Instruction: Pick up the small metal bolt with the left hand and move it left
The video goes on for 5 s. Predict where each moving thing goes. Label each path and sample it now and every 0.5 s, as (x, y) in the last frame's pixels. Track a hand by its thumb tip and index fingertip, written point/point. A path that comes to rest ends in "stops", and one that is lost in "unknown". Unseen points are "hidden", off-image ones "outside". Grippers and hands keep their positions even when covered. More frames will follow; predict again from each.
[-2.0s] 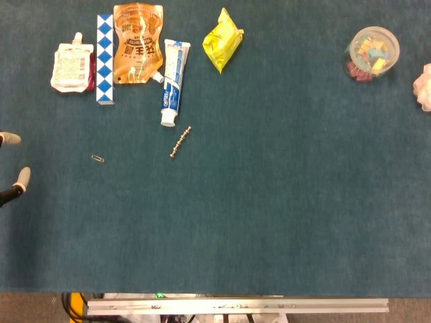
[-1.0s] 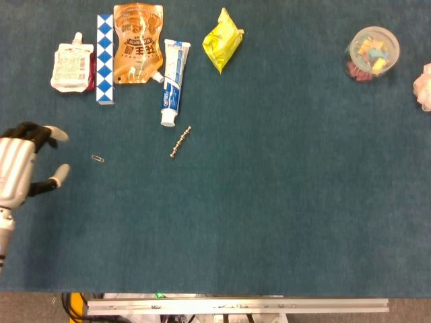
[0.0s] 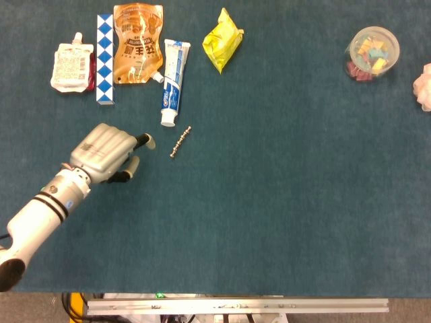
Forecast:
small ridged metal bolt: (181, 142) (181, 142) (181, 142) (181, 144) (185, 152) (186, 163) (186, 165) (184, 164) (178, 161) (172, 157) (172, 157)
silver five-fingered robot hand: (137, 157)/(153, 148) (155, 152)/(171, 141) (162, 145)/(177, 135) (163, 145)/(175, 135) (170, 158)/(181, 149) (170, 170)/(182, 163) (170, 188)/(183, 181) (165, 186)/(177, 179) (154, 171)/(165, 164) (156, 163)/(166, 154) (176, 166)/(183, 158)

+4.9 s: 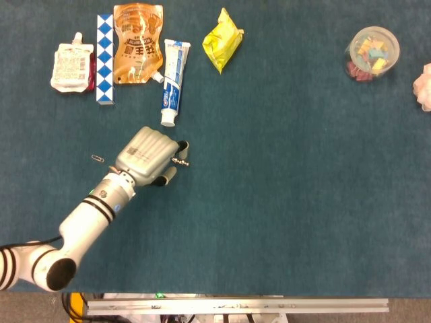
silver five-fingered robot hand: (174, 168)/(182, 159) (181, 161)/(186, 155) (178, 166)/(182, 160) (178, 170)/(184, 161) (182, 168)/(185, 164) (183, 169)/(188, 160) (179, 178)/(190, 156) (179, 183)/(186, 160) (182, 177)/(184, 163) (184, 172)/(185, 161) (182, 168)/(183, 160)

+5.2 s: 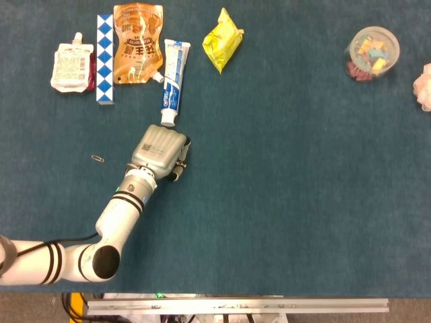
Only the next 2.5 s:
small ridged metal bolt: (170, 159) (168, 158) (162, 152) (143, 147) (116, 150) (104, 155)
silver five-fingered robot hand: (181, 166)/(182, 160) (181, 164)/(181, 159) (176, 157)/(175, 151) (155, 147)/(154, 142) (126, 151)/(124, 145) (111, 155)/(108, 150)

